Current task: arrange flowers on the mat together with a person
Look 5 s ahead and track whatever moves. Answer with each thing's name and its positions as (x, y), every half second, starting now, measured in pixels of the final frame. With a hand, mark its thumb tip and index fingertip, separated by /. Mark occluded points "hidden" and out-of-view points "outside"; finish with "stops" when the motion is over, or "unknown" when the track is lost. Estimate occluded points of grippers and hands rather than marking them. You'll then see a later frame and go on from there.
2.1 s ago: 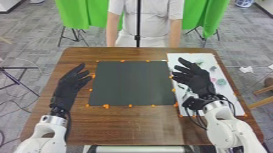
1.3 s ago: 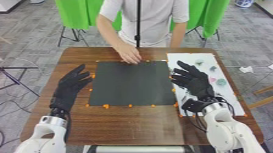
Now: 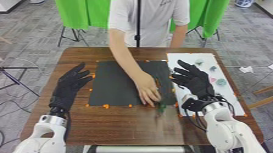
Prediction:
green leafy sprig: (161, 107) (117, 82) (108, 92) stops
thin yellow-green branched stem: hidden hidden hidden hidden hidden (223, 102) (223, 102) (223, 102) (223, 103) (218, 102) (197, 90)
left black-gloved robot hand: (92, 78)/(84, 64) (92, 78)/(84, 63) (91, 78)/(83, 64) (91, 78)/(83, 64) (92, 79)/(84, 65) (91, 79)/(83, 65) (90, 78)/(82, 64) (90, 77)/(81, 63) (90, 77)/(81, 62) (89, 77)/(81, 62) (87, 77)/(78, 63)
right black-gloved robot hand: (172, 80)/(178, 61) (172, 80)/(178, 61) (172, 80)/(178, 61) (172, 80)/(178, 61) (180, 80)/(184, 62) (218, 81)/(217, 63) (229, 86)/(234, 77) (228, 97)/(235, 92) (223, 103)/(229, 100) (221, 103)/(225, 98) (200, 90)/(204, 86)
human hand on the left: (160, 98)/(159, 102) (114, 70)/(114, 77) (109, 80)/(106, 88) (110, 69)/(107, 77) (116, 38)/(112, 43) outside outside outside outside outside outside

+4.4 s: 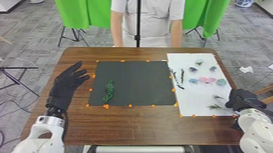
thin yellow-green branched stem: (223, 105) (201, 92) (180, 80) (139, 78) (136, 89) (129, 91) (126, 93) (124, 95) stops
left black-gloved robot hand: (90, 76)/(81, 62) (87, 77)/(79, 62) (85, 77)/(76, 63) (84, 76)/(76, 62) (84, 74)/(76, 60) (86, 73)/(77, 59) (87, 74)/(79, 59) (88, 74)/(80, 60) (85, 76)/(76, 61) (83, 77)/(73, 62) (83, 78)/(72, 62)
right black-gloved robot hand: (226, 105)/(229, 101) (204, 93)/(208, 88) (183, 80)/(186, 76) (142, 77)/(145, 72) (136, 86)/(138, 82) (129, 89)/(131, 84) (124, 90)/(126, 85) (119, 92)/(122, 86) (130, 72)/(135, 66) (153, 63)/(158, 53) (176, 69)/(180, 53)

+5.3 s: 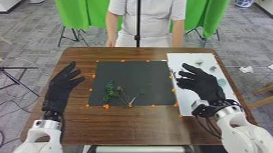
dark forked twig: (177, 79) (177, 79) (177, 79) (168, 84) (158, 89) (150, 93) stops
right black-gloved robot hand: (177, 80)/(183, 65) (178, 83)/(185, 68) (180, 82)/(186, 67) (180, 82)/(187, 67) (180, 82)/(187, 67) (180, 81)/(187, 66) (182, 81)/(188, 65) (195, 78)/(195, 65) (198, 78)/(197, 68) (195, 81)/(196, 74) (192, 83)/(195, 78)
human hand on the left: (114, 46)/(111, 49) (128, 47)/(128, 54) (175, 69)/(172, 74) (166, 76)/(162, 79) (156, 82)/(153, 84) (144, 81)/(141, 83) (125, 51)/(122, 55) outside outside outside outside

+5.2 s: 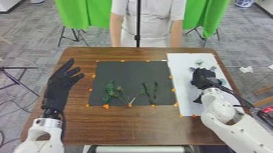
light blue flower: (195, 82) (147, 78) (96, 84) (92, 93) stops
left black-gloved robot hand: (84, 75)/(73, 60) (81, 74)/(70, 59) (84, 69)/(73, 53) (92, 60)/(83, 43) (90, 62)/(81, 44) (86, 66)/(76, 49) (82, 72)/(71, 56) (80, 76)/(69, 60) (81, 77)/(70, 62) (82, 78)/(71, 62) (83, 78)/(72, 63)
right black-gloved robot hand: (192, 83)/(195, 78) (146, 79)/(148, 74) (95, 84)/(94, 77) (91, 91)/(88, 84) (93, 90)/(90, 83) (107, 81)/(104, 72) (145, 65)/(144, 52) (170, 65)/(171, 50) (175, 77)/(179, 62) (177, 80)/(182, 65) (177, 81)/(182, 66)
human hand on the left: outside outside outside outside outside outside outside outside (131, 53)/(130, 57) (167, 59)/(169, 67) (199, 66)/(200, 73)

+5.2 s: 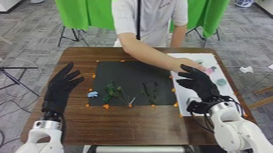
pink flower: (207, 71) (118, 64) (112, 76) stops
round teal flower: (221, 82) (221, 82) (221, 82) (221, 82) hidden hidden (221, 82) (221, 83) (198, 77) (169, 69) hidden
left black-gloved robot hand: (84, 79)/(72, 63) (84, 80)/(72, 65) (84, 80)/(72, 65) (83, 79)/(72, 64) (83, 79)/(72, 64) (83, 79)/(72, 63) (84, 78)/(72, 63) (84, 79)/(72, 63) (80, 79)/(68, 64) (75, 79)/(62, 65) (75, 79)/(61, 63)
right black-gloved robot hand: (177, 81)/(181, 66) (177, 81)/(181, 66) (180, 80)/(185, 65) (185, 77)/(190, 61) (194, 76)/(199, 60) (205, 79)/(208, 67) (215, 83)/(218, 74) (217, 85)/(218, 80) (195, 79)/(195, 74) (168, 70)/(166, 65) (117, 77)/(115, 70)
human hand on the left: (205, 69)/(203, 72) (115, 60)/(117, 63) (108, 67)/(108, 72) (107, 49)/(102, 53) (119, 48)/(114, 50) (121, 48)/(116, 50) (122, 48)/(117, 50) stops

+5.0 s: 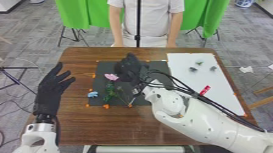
small dark purple flower: (193, 69) (193, 69) (193, 69) (193, 69) (193, 69) (193, 69) (193, 69) (193, 69) hidden (172, 75) (140, 83)
left black-gloved robot hand: (75, 79)/(61, 63) (76, 77)/(62, 62) (76, 78)/(63, 63) (77, 79)/(65, 64) (78, 79)/(66, 64) (77, 79)/(65, 64) (77, 79)/(64, 64) (77, 80)/(65, 65) (79, 81)/(67, 66) stops
right black-gloved robot hand: (117, 77)/(115, 70) (112, 85)/(110, 78) (114, 89)/(111, 82) (115, 91)/(112, 84) (116, 88)/(110, 78) (118, 70)/(114, 59) (141, 51)/(140, 38) (169, 65)/(172, 48) (172, 80)/(177, 63) stops
human hand on the left: (123, 48)/(118, 51) (123, 48)/(118, 51) (123, 48)/(118, 51) (123, 48)/(118, 51) (123, 48)/(118, 51) (123, 48)/(118, 51) (123, 47)/(118, 50) (134, 49)/(131, 53) (168, 59)/(167, 63) (171, 72)/(170, 75) (139, 79)/(138, 83)

